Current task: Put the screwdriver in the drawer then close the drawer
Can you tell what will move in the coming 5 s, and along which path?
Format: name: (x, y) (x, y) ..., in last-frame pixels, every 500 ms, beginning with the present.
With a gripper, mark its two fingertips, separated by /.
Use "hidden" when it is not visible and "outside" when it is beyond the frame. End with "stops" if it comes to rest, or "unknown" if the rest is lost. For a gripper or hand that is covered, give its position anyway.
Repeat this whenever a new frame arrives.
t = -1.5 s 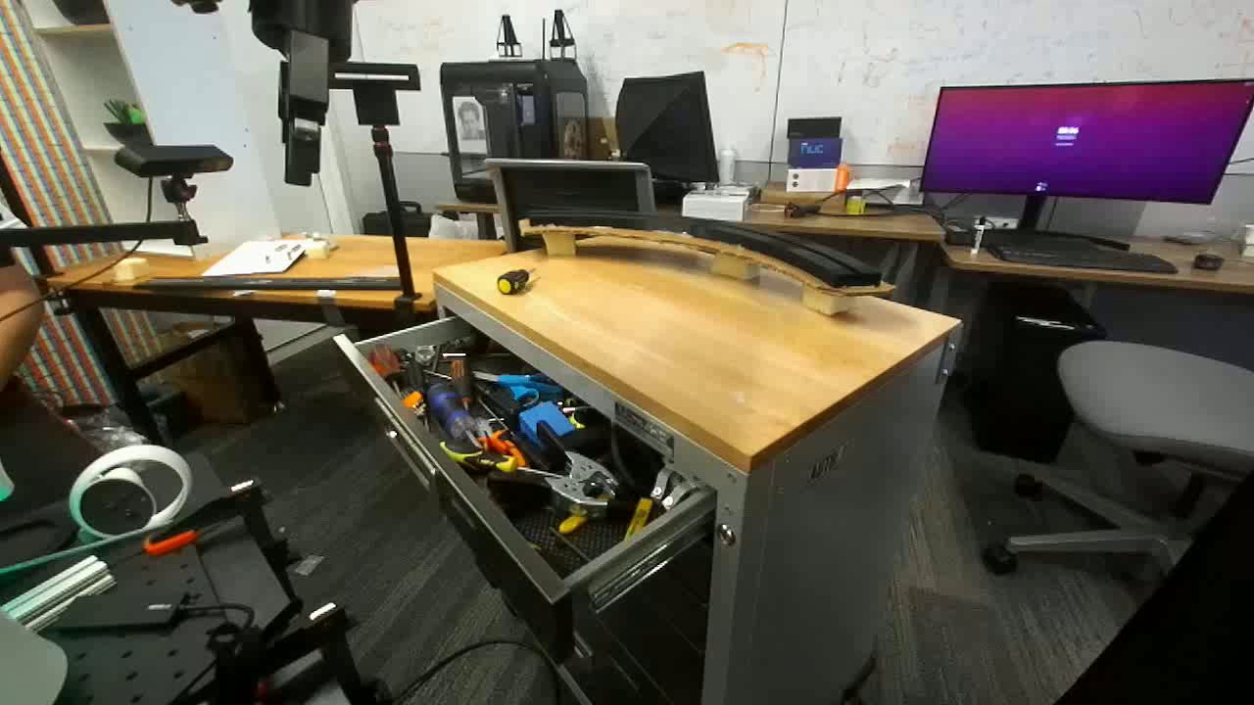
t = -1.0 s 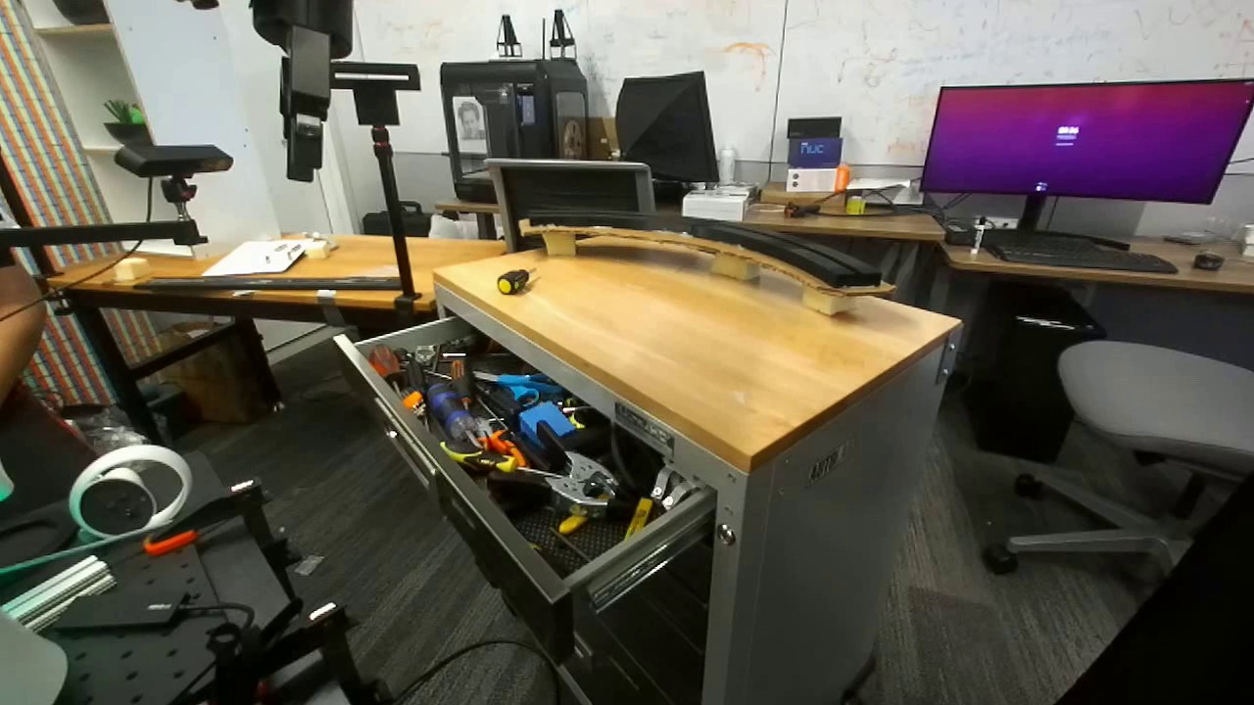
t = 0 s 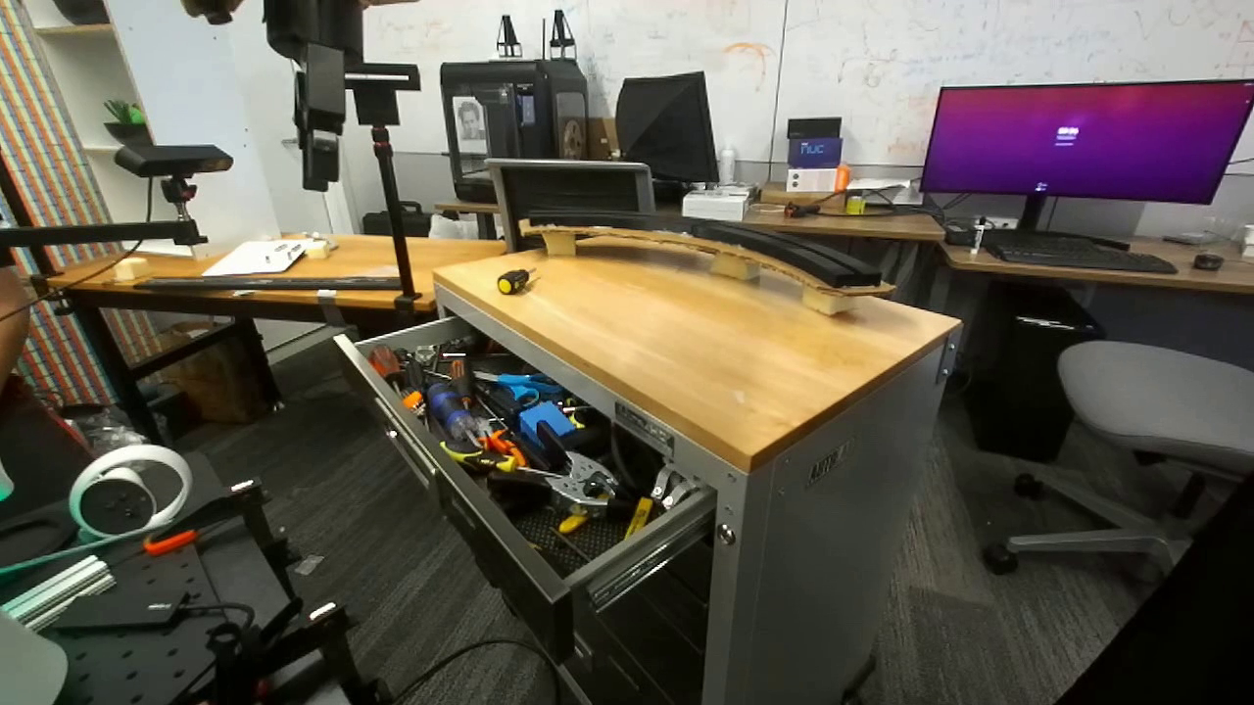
yellow and black screwdriver: (515, 280) (515, 280) (515, 280) (508, 282) (488, 288) (468, 293) (441, 368) (437, 378) (437, 378) (444, 376) hidden
black metal tool drawer: (509, 450) (509, 450) (509, 450) (509, 450) (509, 450) (509, 450) (509, 450) (509, 450) (509, 450) (517, 447) (568, 426)
gripper: (330, 182)/(320, 192) (447, 268)/(422, 258) (504, 299)/(476, 282) (524, 291)/(497, 275) (531, 290)/(519, 284) (488, 305)/(474, 301) (441, 321)/(418, 314) (427, 357)/(396, 343) (394, 438)/(387, 422) (388, 445)/(387, 443) (455, 416)/(453, 415)

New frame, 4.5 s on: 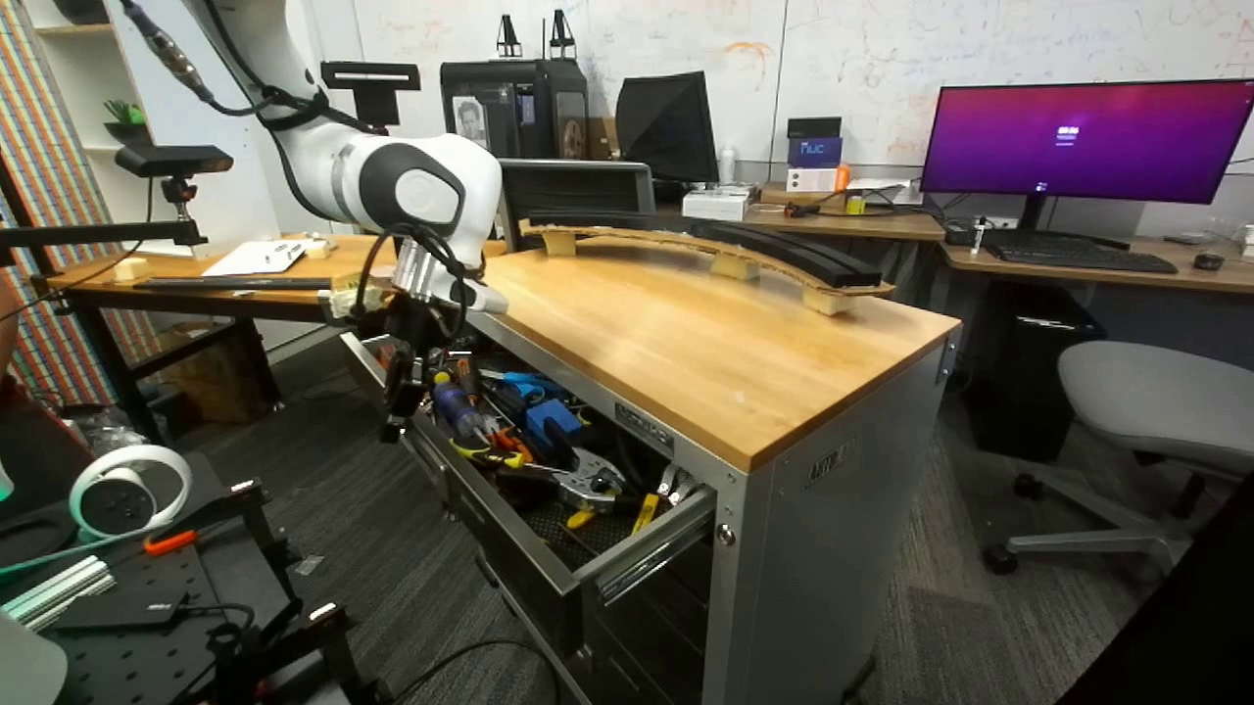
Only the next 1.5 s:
black metal tool drawer: (517, 446) (572, 424) (607, 410) (617, 405)
gripper: (390, 443)/(389, 442) (460, 414)/(458, 413) (516, 390)/(515, 389) (510, 372)/(499, 365)

